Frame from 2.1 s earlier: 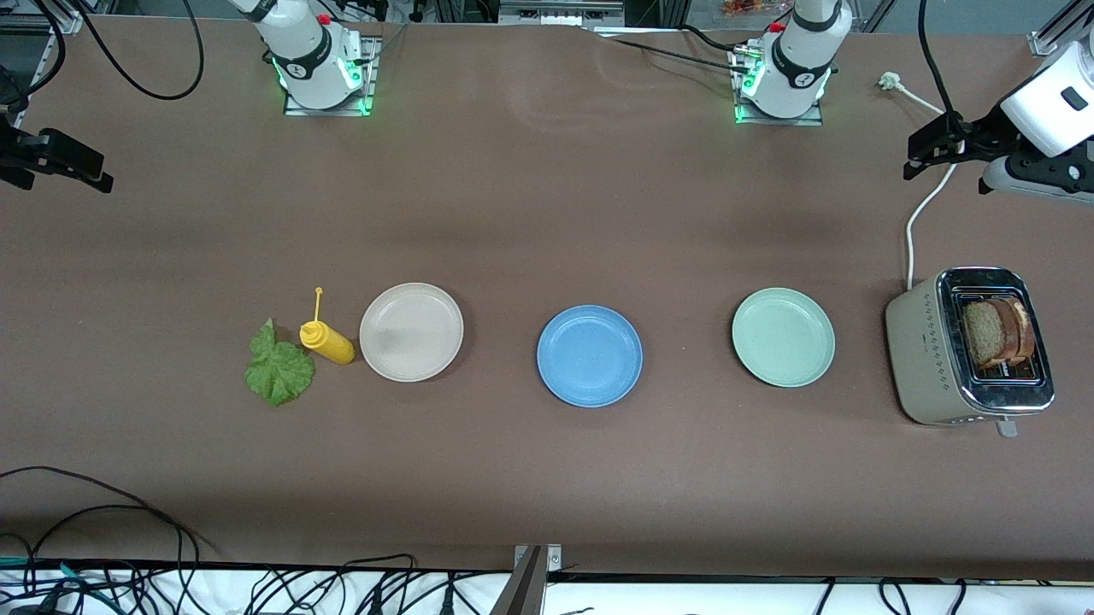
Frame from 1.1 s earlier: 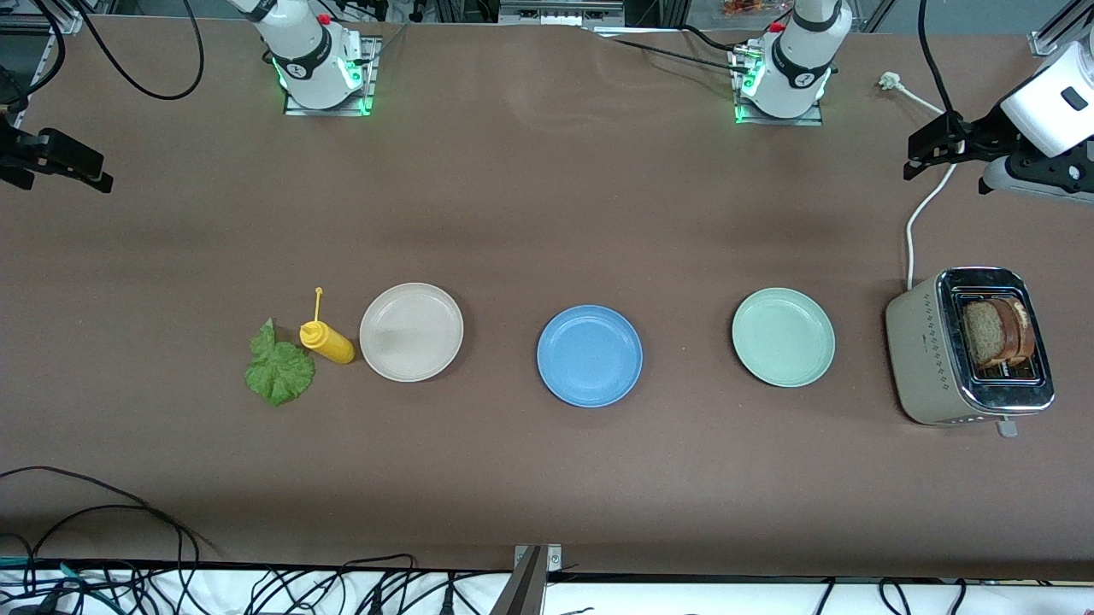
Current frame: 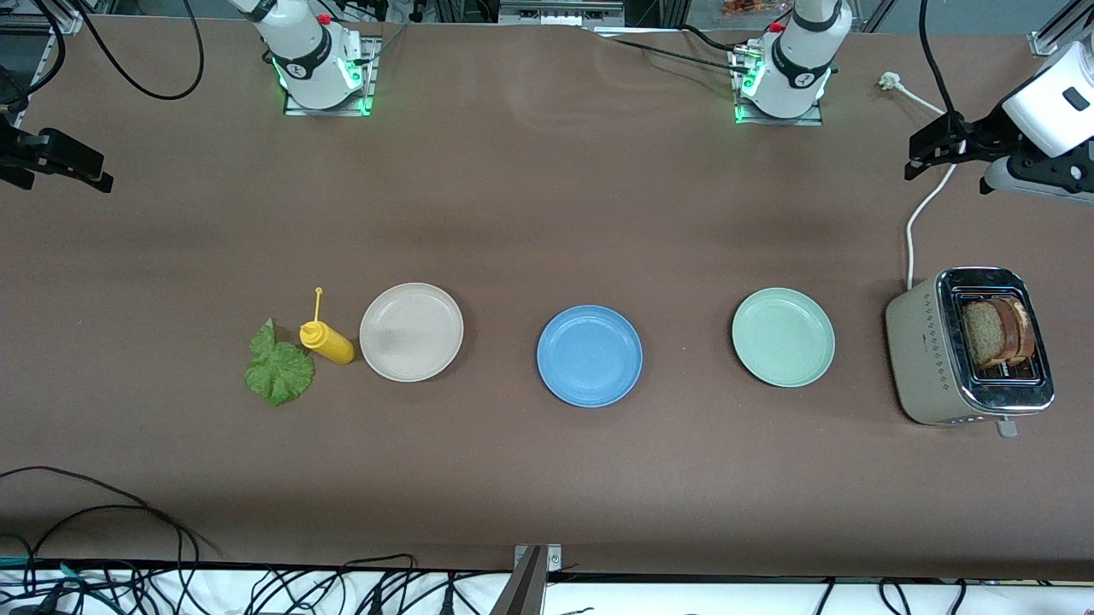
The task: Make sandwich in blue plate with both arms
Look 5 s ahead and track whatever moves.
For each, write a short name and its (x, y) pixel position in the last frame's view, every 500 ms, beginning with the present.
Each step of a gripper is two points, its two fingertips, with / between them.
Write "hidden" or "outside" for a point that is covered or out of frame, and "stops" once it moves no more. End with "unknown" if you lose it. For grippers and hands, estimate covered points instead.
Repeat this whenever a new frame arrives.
robot's left gripper: (910, 173)/(979, 186) (913, 173)/(982, 186) (912, 172)/(982, 185) (909, 172)/(976, 185) (918, 184)/(984, 194) (963, 260)/(1031, 265) (982, 325)/(1046, 337) (966, 337)/(1024, 351) (959, 340)/(1008, 352) (972, 328)/(1012, 336) (988, 327)/(996, 329)

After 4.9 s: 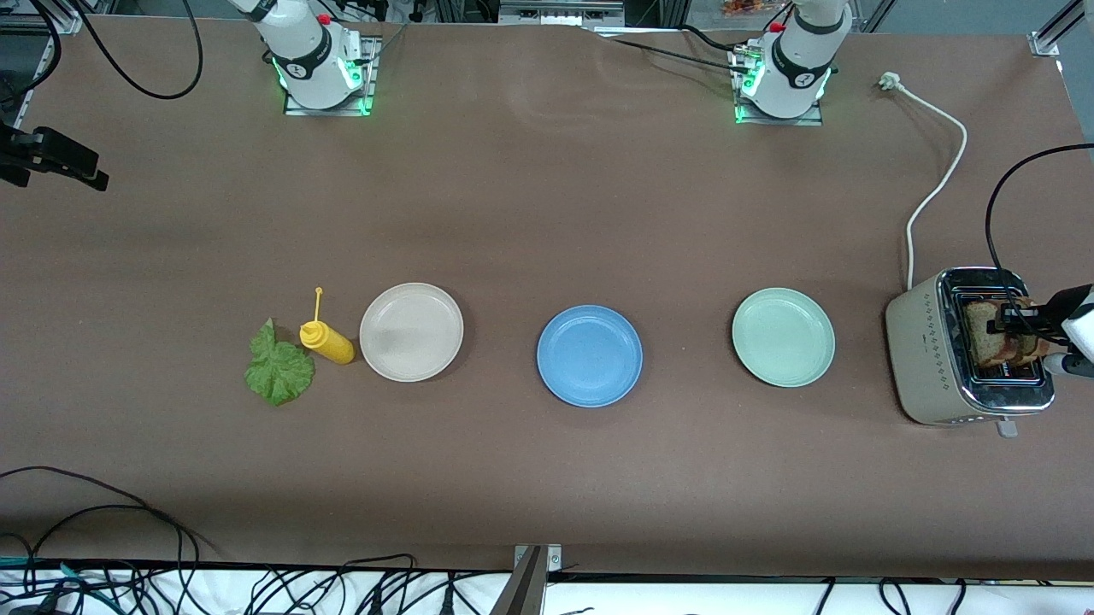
slice of bread: (988, 333) (991, 327) (996, 313) (950, 311) (808, 306) (685, 317) (606, 337) (585, 346) (579, 342) (583, 344) (586, 347)
robot's left gripper: (988, 327)/(998, 329) (989, 326)/(996, 328) (1020, 300)/(1026, 302) (983, 292)/(989, 295) (827, 286)/(833, 288) (694, 298)/(699, 300) (610, 324)/(614, 325) (593, 340)/(596, 341) (585, 334)/(589, 336) (586, 332)/(610, 340) (628, 332)/(662, 349)
robot's right gripper: (29, 180)/(102, 184) (29, 180)/(102, 184) (30, 179)/(103, 183) (31, 179)/(103, 183) (31, 179)/(103, 183) (31, 178)/(103, 182) (32, 177)/(104, 181) (33, 177)/(106, 181) (41, 181)/(113, 184) (66, 206)/(132, 206) (115, 282)/(176, 281)

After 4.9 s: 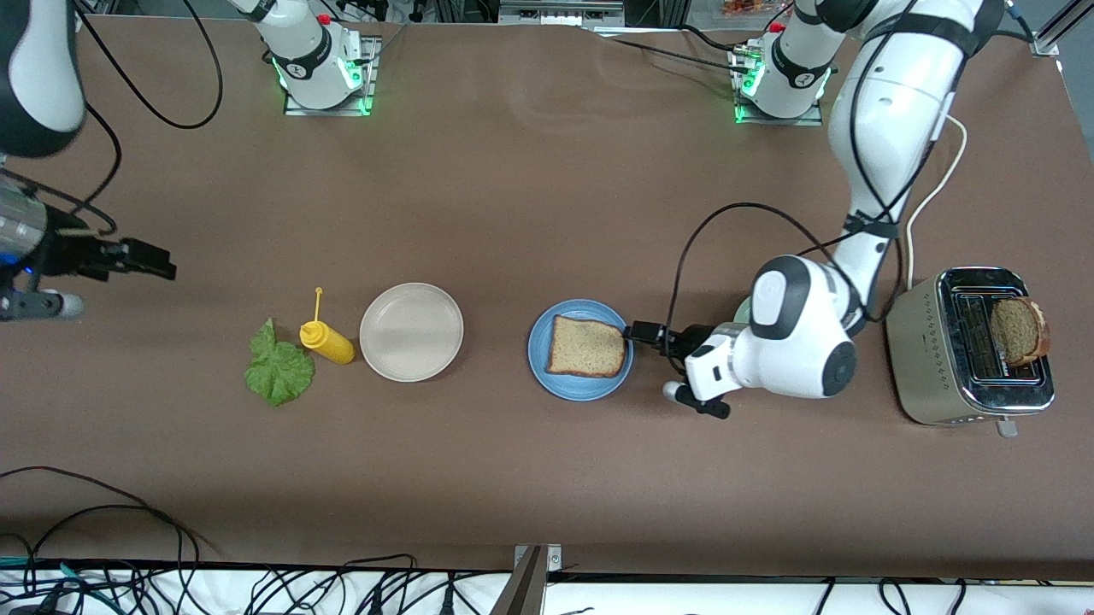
green lettuce leaf: (279, 367) (279, 367) (279, 367) (280, 365) (282, 362) (285, 357) (287, 352) (268, 334) (253, 309) (316, 301) (426, 309)
robot's left gripper: (618, 332)/(652, 348) (716, 340)/(759, 362) (818, 312)/(878, 338) (886, 232)/(958, 258) (901, 205)/(972, 226) (869, 179)/(939, 201) (882, 188)/(952, 206) (895, 190)/(966, 206) (910, 192)/(981, 206) stops
robot's right gripper: (106, 271)/(168, 270) (161, 334)/(217, 330) (201, 371)/(251, 367) (242, 389)/(287, 383) (257, 388)/(300, 383) (279, 387)/(295, 384) (288, 381)/(292, 380) (259, 364)/(263, 363) (246, 339)/(250, 337) (307, 331)/(311, 330) (418, 344)/(421, 344)

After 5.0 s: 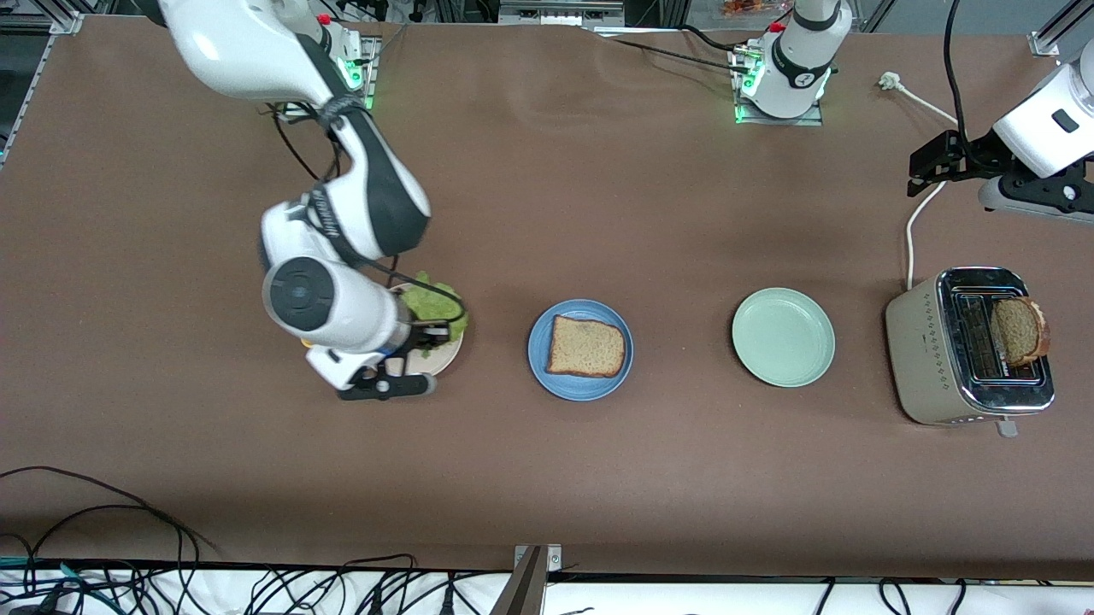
slice of bread: (586, 347) (586, 347) (586, 347) (586, 347) (580, 348) (573, 349) (565, 349) stops
green lettuce leaf: (431, 309) (515, 318) (572, 316) (579, 328) (574, 342) (568, 350) (560, 350) stops
robot's left gripper: (913, 189)/(984, 203) (913, 190)/(985, 203) (914, 190)/(985, 203) (914, 190)/(985, 203) (916, 190)/(987, 203) (917, 190)/(988, 203) (917, 190)/(989, 203) (918, 190)/(990, 203) (917, 188)/(988, 201) (917, 185)/(988, 198) (938, 186)/(1007, 195)
robot's right gripper: (421, 345)/(425, 344) (499, 346)/(502, 347) (551, 341)/(554, 342) (564, 355)/(567, 356) (551, 371)/(561, 375) (515, 365)/(556, 371) (500, 356)/(547, 361) (444, 374)/(497, 367) (342, 392)/(395, 369) (266, 375)/(313, 336) (235, 360)/(267, 312)

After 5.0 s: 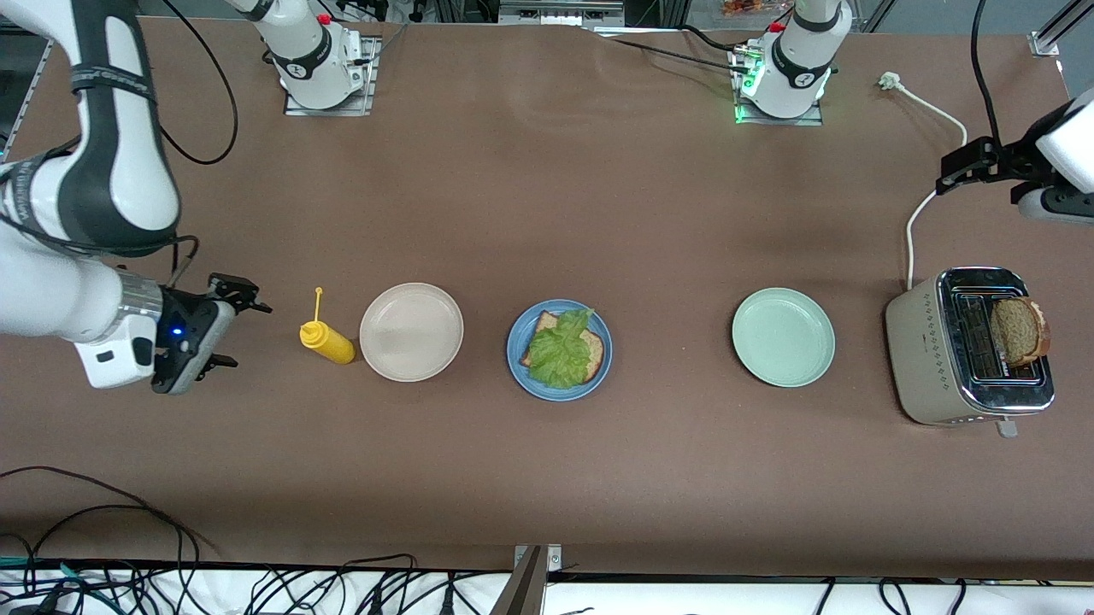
yellow mustard bottle: (326, 340) (326, 340) (326, 340) (326, 340) (326, 340) (329, 342) (332, 344) (334, 347) (338, 353) (337, 361) (332, 367)
robot's right gripper: (233, 360)/(265, 311) (228, 355)/(244, 302) (256, 366)/(263, 314) (285, 377)/(289, 329) (300, 383)/(304, 337) (315, 380)/(318, 338) (328, 384)/(333, 341) (337, 385)/(341, 342) (361, 384)/(365, 346) (364, 377)/(365, 361) (348, 393)/(350, 382)

